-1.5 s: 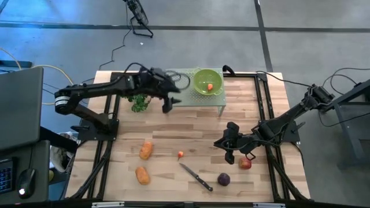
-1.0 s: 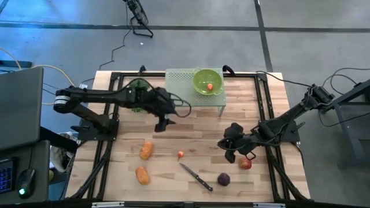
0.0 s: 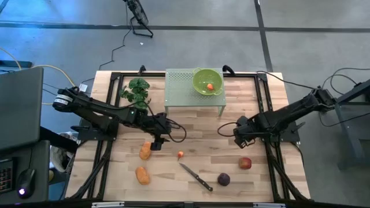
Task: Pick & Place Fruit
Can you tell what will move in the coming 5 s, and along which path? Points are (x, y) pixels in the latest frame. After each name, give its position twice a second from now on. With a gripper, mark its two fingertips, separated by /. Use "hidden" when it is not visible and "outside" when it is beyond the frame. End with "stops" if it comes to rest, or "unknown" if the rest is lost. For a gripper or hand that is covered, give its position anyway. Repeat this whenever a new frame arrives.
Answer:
red-yellow cherry: hidden hidden hidden hidden hidden hidden hidden hidden (211, 140) (206, 130) (203, 122)
robot's right gripper: (246, 136)/(246, 135) (245, 135)/(247, 133) (242, 135)/(248, 129) (242, 137)/(248, 132) (243, 137)/(247, 133) (243, 138)/(245, 136) (230, 144)/(232, 142) (218, 146)/(219, 144) (209, 142)/(209, 140) (204, 132)/(204, 130) (201, 124)/(200, 122)

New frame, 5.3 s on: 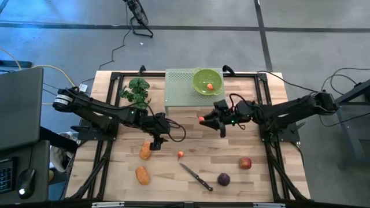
red-yellow cherry: (201, 119) (205, 108) (209, 96) (212, 87) (214, 86) (215, 85) (214, 85) (210, 86) (205, 88) stops
robot's left gripper: (169, 132)/(168, 141) (169, 132)/(168, 141) (169, 132)/(168, 141) (169, 132)/(168, 141) (169, 132)/(168, 141) (170, 132)/(168, 141) (170, 132)/(168, 141) (169, 132)/(168, 141) (172, 134)/(172, 142) (172, 137)/(173, 146) (176, 138)/(179, 145)
robot's right gripper: (199, 122)/(199, 119) (200, 115)/(200, 112) (206, 98)/(207, 96) (209, 88)/(211, 86) (213, 83)/(215, 81) (213, 85)/(215, 83) (213, 86)/(216, 83) (213, 86)/(217, 81) (212, 95)/(215, 90) (211, 113)/(213, 107) (209, 126)/(210, 120)

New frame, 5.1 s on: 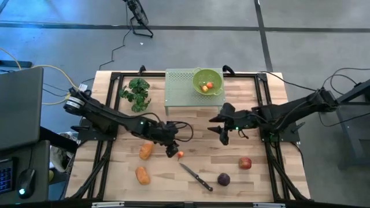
red-yellow cherry: (180, 154) (180, 154) hidden hidden hidden hidden hidden hidden hidden (190, 122) (197, 99)
robot's left gripper: (175, 139)/(179, 146) (175, 142)/(179, 149) (178, 148)/(182, 154) (178, 150)/(182, 157) (179, 150)/(182, 157) (181, 148)/(183, 156) (183, 150)/(183, 154) (182, 151)/(183, 154) (186, 140)/(186, 143) (191, 119)/(191, 122) (198, 97)/(198, 100)
robot's right gripper: (207, 128)/(209, 121) (205, 129)/(206, 123) (206, 130)/(208, 124) (206, 130)/(208, 123) (206, 130)/(208, 123) (206, 130)/(208, 124) (206, 130)/(208, 124) (207, 133)/(209, 127) (212, 142)/(213, 135) stops

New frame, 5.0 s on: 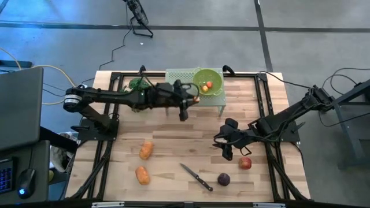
red-yellow cherry: (197, 99) (198, 84) (199, 82) (199, 83) (202, 86) stops
robot's left gripper: (198, 97)/(198, 100) (199, 81)/(200, 85) (200, 80)/(201, 83) (199, 79)/(201, 83) (198, 77)/(201, 85) (194, 75)/(198, 83) (184, 91)/(186, 100) (173, 111)/(174, 120) (161, 122)/(163, 131) (158, 125)/(160, 134) (158, 135)/(158, 144)
robot's right gripper: (213, 145)/(214, 138) (212, 143)/(213, 137) (212, 143)/(213, 136) (212, 143)/(213, 136) (212, 143)/(213, 136) (214, 147)/(215, 141) (219, 152)/(220, 146) (220, 157)/(221, 146) (216, 164)/(217, 153) (216, 166)/(216, 155) (216, 169)/(214, 156)

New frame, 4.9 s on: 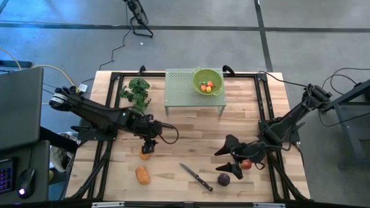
dark purple plum: (224, 179) (224, 179) (224, 179) (224, 179) (224, 179) (224, 179) (223, 179) (221, 178) (214, 166) (205, 144) (200, 115)
robot's left gripper: (158, 133)/(158, 143) (158, 134)/(158, 144) (158, 134)/(158, 143) (158, 133)/(158, 143) (158, 133)/(158, 143) (158, 133)/(158, 143) (158, 133)/(159, 143) (158, 133)/(158, 143) (157, 138)/(157, 147) (160, 142)/(160, 152) (160, 142)/(160, 152)
robot's right gripper: (216, 169)/(215, 156) (215, 171)/(214, 157) (220, 178)/(220, 163) (223, 184)/(223, 170) (223, 185)/(224, 171) (223, 187)/(225, 173) (221, 188)/(223, 176) (221, 187)/(222, 177) (213, 174)/(214, 165) (201, 150)/(203, 140) (194, 120)/(198, 110)

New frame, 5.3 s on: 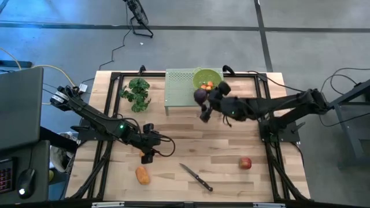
dark purple plum: (201, 96) (207, 88) (210, 85) stops
robot's left gripper: (160, 142)/(160, 152) (160, 142)/(160, 152) (160, 142)/(160, 152) (160, 142)/(160, 152) (160, 142)/(160, 152) (160, 142)/(160, 152) (159, 141)/(161, 150) (154, 139)/(157, 148) (149, 142)/(153, 149) (144, 144)/(150, 150) (145, 145)/(151, 151)
robot's right gripper: (195, 99)/(202, 90) (202, 80)/(209, 74) (208, 81)/(215, 76) (207, 85)/(214, 80) (205, 87)/(214, 80) (209, 83)/(219, 75) (211, 95)/(218, 84) (220, 111)/(226, 99) (225, 124)/(231, 111) (224, 134)/(230, 121) (224, 136)/(230, 124)

